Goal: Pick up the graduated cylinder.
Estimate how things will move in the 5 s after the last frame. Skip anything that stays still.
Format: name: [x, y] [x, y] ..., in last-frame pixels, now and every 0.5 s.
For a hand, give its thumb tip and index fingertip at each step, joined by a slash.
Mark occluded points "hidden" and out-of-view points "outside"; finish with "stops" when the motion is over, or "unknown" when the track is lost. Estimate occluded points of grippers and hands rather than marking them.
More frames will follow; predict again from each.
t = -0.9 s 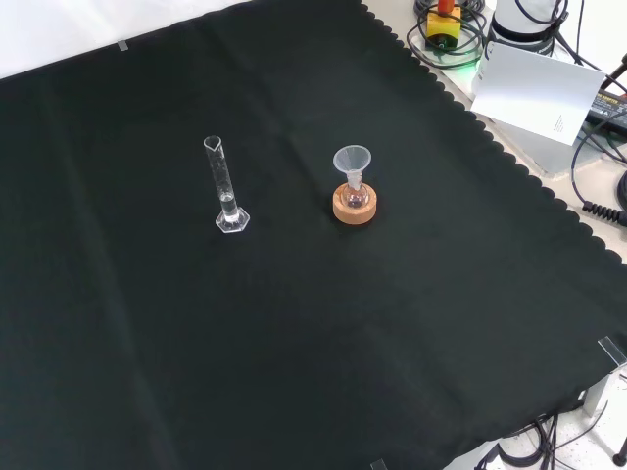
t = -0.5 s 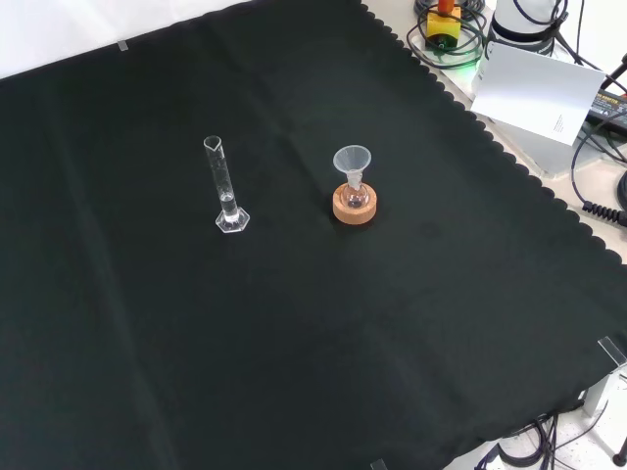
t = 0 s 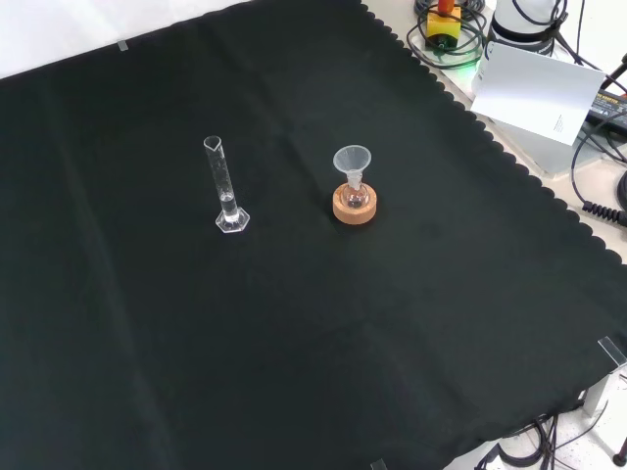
five-fingered robot hand: outside outside outside [252, 43]/[184, 26] [242, 71]/[175, 57] [249, 111]/[180, 101] [254, 144]/[183, 138] [249, 152]/[182, 149] [251, 161]/[184, 161] [251, 170]/[186, 173] [248, 178]/[187, 181]

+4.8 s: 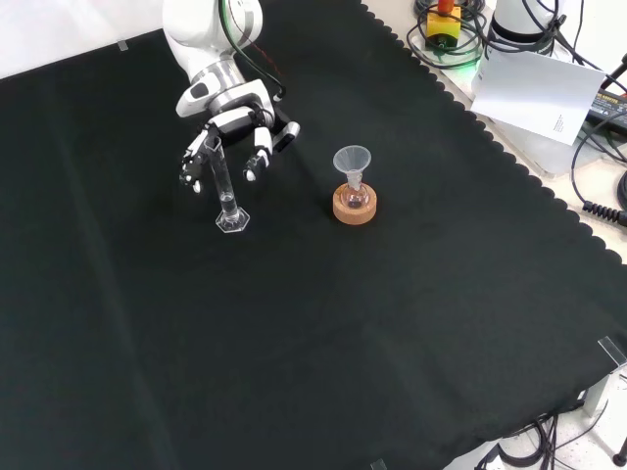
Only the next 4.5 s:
glass graduated cylinder: [223, 186] [223, 186] [223, 186] [223, 186] [224, 186] [226, 185] [228, 183] [227, 174] [224, 164] [225, 157]
five-fingered robot hand: [249, 176]/[186, 180] [246, 180]/[188, 183] [244, 183]/[190, 186] [242, 185]/[192, 189] [240, 185]/[194, 189] [238, 186]/[203, 189] [236, 186]/[213, 190] [236, 179]/[214, 182] [236, 170]/[213, 172] [237, 166]/[215, 169]

